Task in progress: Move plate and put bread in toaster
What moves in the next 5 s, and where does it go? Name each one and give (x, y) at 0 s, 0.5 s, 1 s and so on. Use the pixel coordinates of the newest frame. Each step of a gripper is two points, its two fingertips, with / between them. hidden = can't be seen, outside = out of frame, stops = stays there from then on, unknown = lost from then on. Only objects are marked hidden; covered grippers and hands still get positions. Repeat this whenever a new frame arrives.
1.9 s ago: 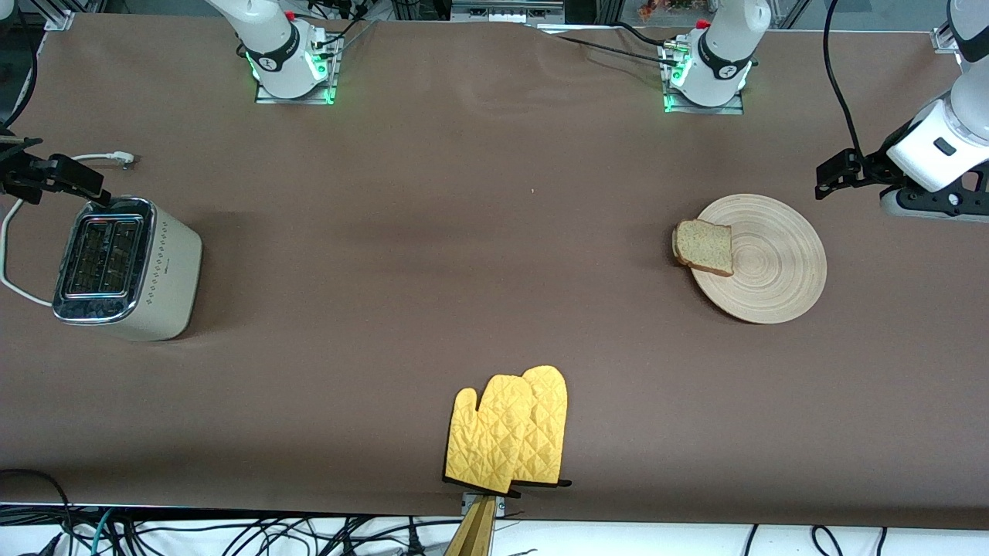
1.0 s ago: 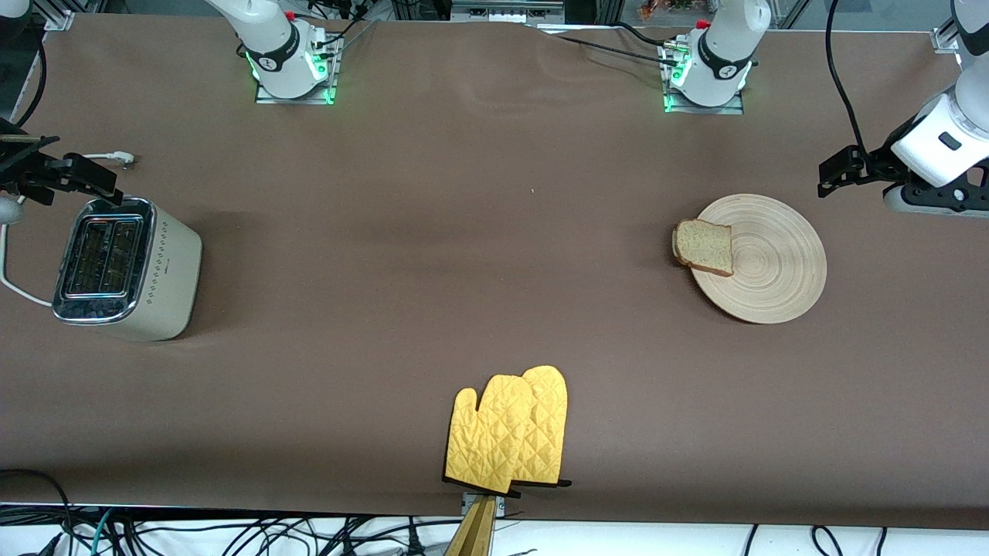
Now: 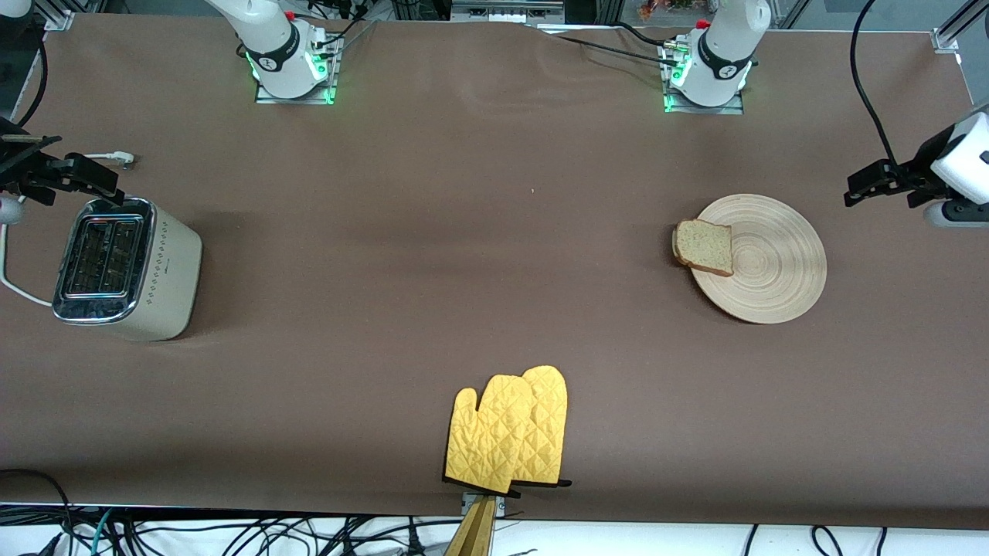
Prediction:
round wooden plate: (757, 258) (757, 258) (757, 258) (757, 258) (757, 258) (750, 258) (741, 260) (715, 269) (668, 274) (522, 270) (460, 267)
slice of bread: (703, 247) (703, 247) (703, 247) (703, 247) (703, 247) (695, 250) (683, 254) (655, 260) (607, 262) (466, 263) (406, 265)
robot's left gripper: (849, 200)/(907, 200) (888, 223)/(936, 228) (872, 234)/(899, 239) (833, 246)/(846, 253) (804, 254)/(813, 262) (786, 256)/(789, 260) (787, 257)/(788, 259) (768, 273)/(768, 275) (722, 280)/(722, 281) (568, 277)/(569, 279) (502, 268)/(504, 269)

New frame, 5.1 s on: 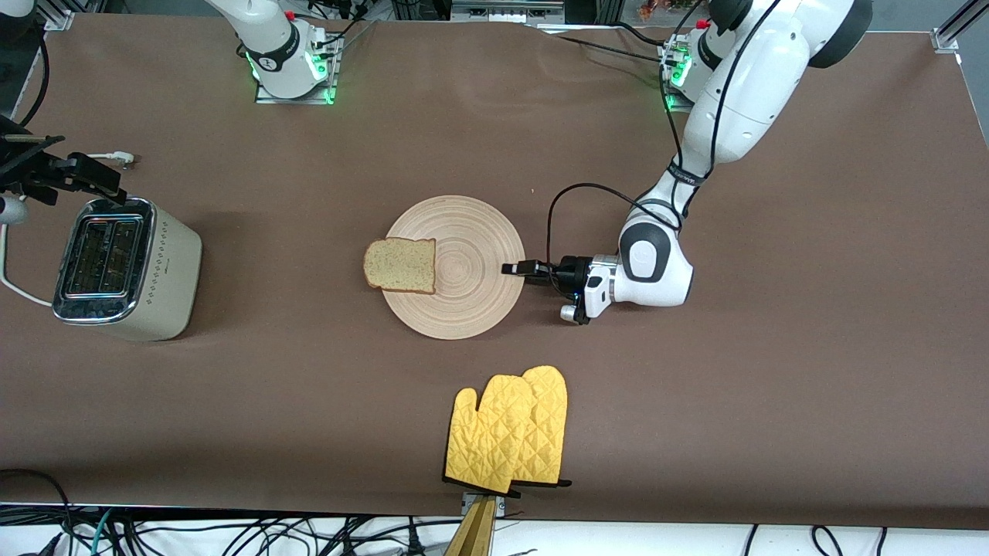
slice of bread: (400, 266) (409, 270) (411, 269) (411, 269) (411, 269) (411, 272) (342, 255) (209, 230) (101, 216) (77, 219) (77, 244)
robot's left gripper: (502, 268)/(504, 269) (505, 274)/(508, 275) (514, 287)/(525, 292) (617, 313)/(636, 328) (710, 296)/(736, 316) (792, 236)/(833, 265) (844, 155)/(905, 175) (867, 147)/(931, 159) (840, 151)/(906, 156) (830, 164)/(896, 167) (831, 164)/(897, 166)
robot's right gripper: (59, 200)/(121, 200) (176, 232)/(229, 224) (295, 263)/(329, 261) (349, 263)/(378, 264) (375, 265)/(391, 265) (383, 266)/(386, 266) (316, 249)/(318, 248) (175, 222)/(178, 222) (56, 208)/(61, 208) (45, 213)/(50, 213) (47, 240)/(51, 240)

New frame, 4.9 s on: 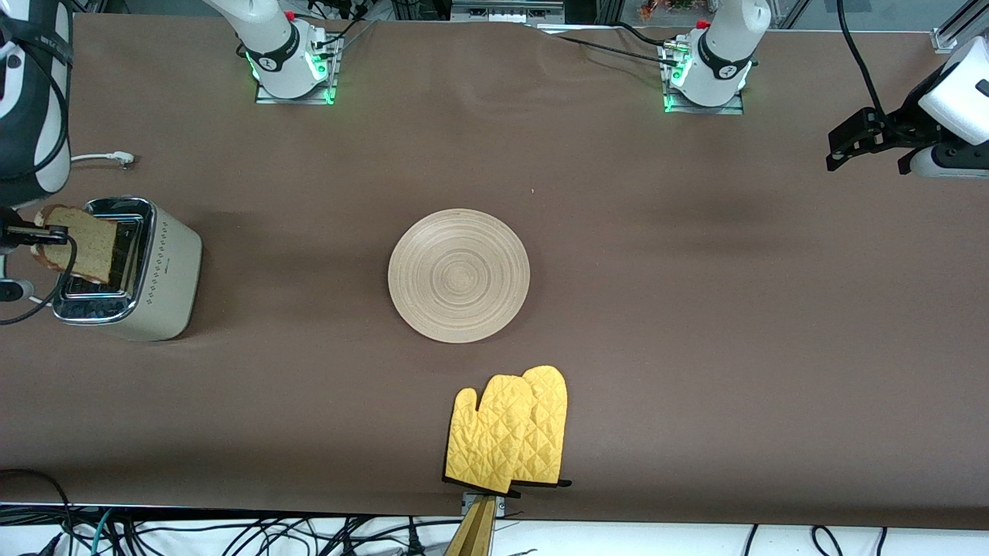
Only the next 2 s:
slice of bread: (76, 242) (83, 251) (96, 257) (111, 261) (116, 263)
robot's right gripper: (45, 236)/(50, 236) (53, 246)/(57, 246) (55, 252)/(68, 253) (52, 245)/(106, 247) (88, 227)/(148, 221)

